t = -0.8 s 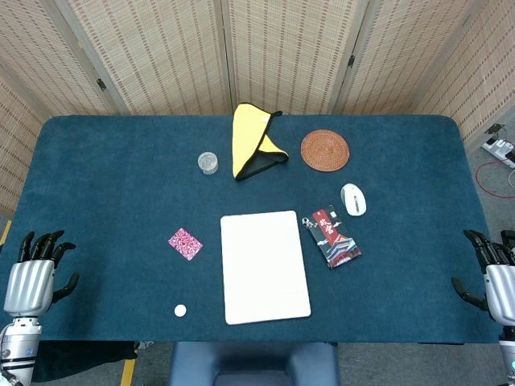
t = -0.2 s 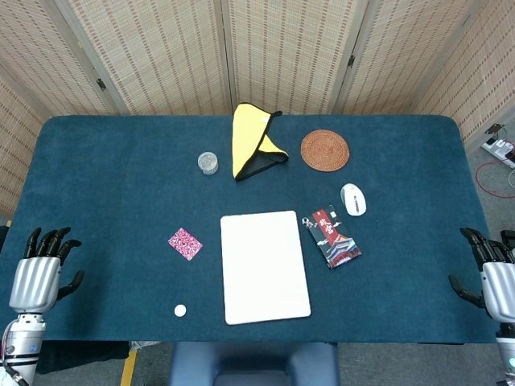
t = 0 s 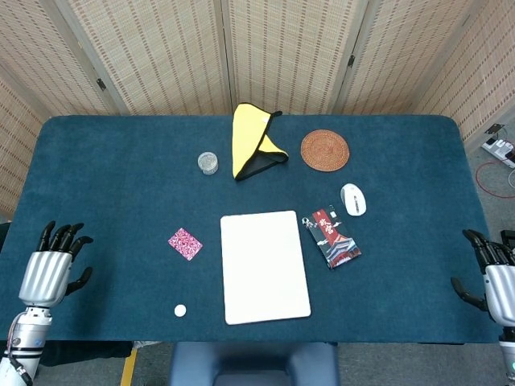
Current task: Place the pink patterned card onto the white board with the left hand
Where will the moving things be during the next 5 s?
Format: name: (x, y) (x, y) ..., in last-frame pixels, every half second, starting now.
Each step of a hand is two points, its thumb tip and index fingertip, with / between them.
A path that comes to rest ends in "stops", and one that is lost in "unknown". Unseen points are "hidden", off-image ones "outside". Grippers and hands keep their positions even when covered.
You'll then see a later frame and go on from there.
pink patterned card: (185, 244) (185, 244) (185, 244) (185, 244) (185, 244) (185, 244) (185, 244) (190, 247) (221, 262) (243, 268) (249, 268)
left robot hand: (91, 268)/(93, 240) (130, 257)/(141, 233) (155, 257)/(172, 234) (168, 255)/(186, 234) (177, 253)/(196, 234) (179, 251)/(194, 234) (180, 250)/(194, 233) (184, 252)/(200, 235) (215, 264)/(233, 249) (239, 270)/(258, 256) (228, 271)/(247, 259)
right robot hand: (452, 278)/(463, 231) (456, 282)/(468, 235) (459, 285)/(471, 238) (463, 286)/(475, 239) (465, 287)/(479, 240) (466, 286)/(480, 240) (466, 286)/(480, 240) (465, 287)/(479, 240) (468, 287)/(482, 240) stops

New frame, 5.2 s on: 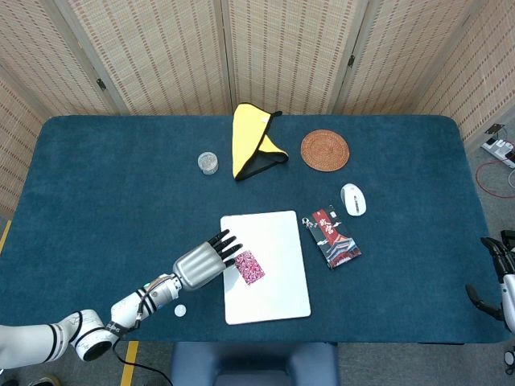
small white disc: (180, 310) (180, 310) (180, 310) (180, 310) (180, 310) (183, 307) (195, 296) (231, 277) (250, 268) stops
left robot hand: (217, 272)/(235, 261) (192, 300)/(210, 286) (181, 313)/(196, 300) (179, 314)/(193, 302) (179, 314)/(194, 301) (181, 311)/(196, 298) (192, 302)/(208, 288) (227, 282)/(245, 266) (246, 275)/(265, 256) (243, 270)/(262, 248) (229, 255)/(248, 224)
right robot hand: (467, 285)/(481, 238) (462, 287)/(475, 239) (460, 287)/(472, 240) (458, 287)/(469, 240) (458, 286)/(469, 240) (459, 287)/(470, 241) (460, 287)/(471, 241) (463, 286)/(474, 241) (467, 286)/(479, 241) (470, 287)/(483, 242) (472, 287)/(485, 242)

